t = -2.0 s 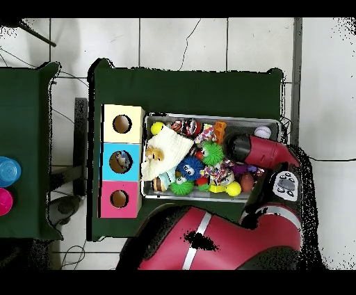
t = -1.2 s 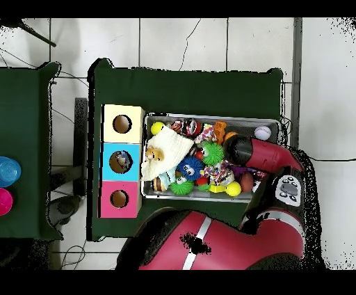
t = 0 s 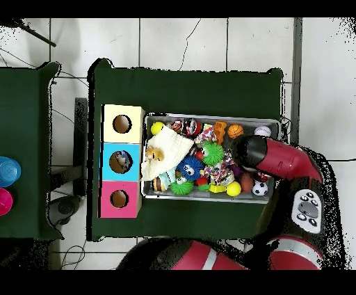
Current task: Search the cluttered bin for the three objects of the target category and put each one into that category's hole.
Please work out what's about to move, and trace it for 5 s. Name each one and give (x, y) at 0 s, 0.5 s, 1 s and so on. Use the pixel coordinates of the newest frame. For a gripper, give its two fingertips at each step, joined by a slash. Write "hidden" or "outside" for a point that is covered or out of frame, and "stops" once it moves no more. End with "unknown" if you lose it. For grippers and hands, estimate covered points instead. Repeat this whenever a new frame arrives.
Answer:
crushed soda can: hidden (254, 145) (240, 134) (219, 132) (190, 137) (170, 145) (150, 153) (126, 160) (119, 161) (119, 161) (122, 160)
gripper: (259, 152)/(263, 153) (265, 153)/(269, 154) (244, 135)/(248, 137) (217, 133)/(221, 136) (189, 140)/(193, 142) (171, 145)/(175, 147) (161, 152)/(165, 154) (136, 162)/(140, 164) (129, 163)/(133, 165) (130, 163)/(134, 165) (137, 158)/(141, 160)

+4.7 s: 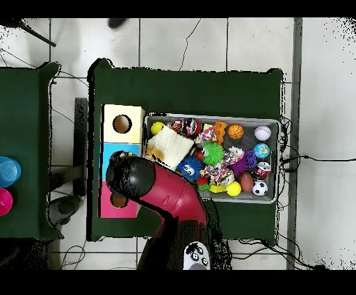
gripper: (132, 162)/(136, 164) (141, 155)/(144, 158) (144, 154)/(148, 156) (143, 155)/(146, 157) (138, 161)/(142, 163) (129, 164)/(132, 166) (126, 157)/(130, 159) (129, 143)/(133, 146) (131, 135)/(134, 137) (127, 137)/(131, 140) (128, 137)/(131, 140)

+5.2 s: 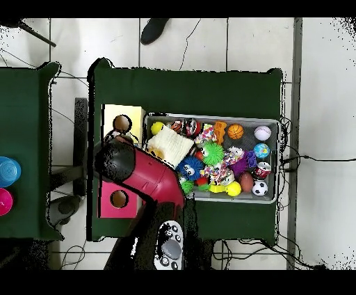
gripper: (127, 138)/(130, 140) (119, 147)/(123, 149) (116, 150)/(120, 152) (122, 154)/(126, 157) (130, 161)/(134, 163) (130, 160)/(133, 162) (128, 160)/(131, 162) (127, 159)/(130, 161) (127, 159)/(129, 161) (124, 158)/(130, 162) (120, 158)/(129, 164)

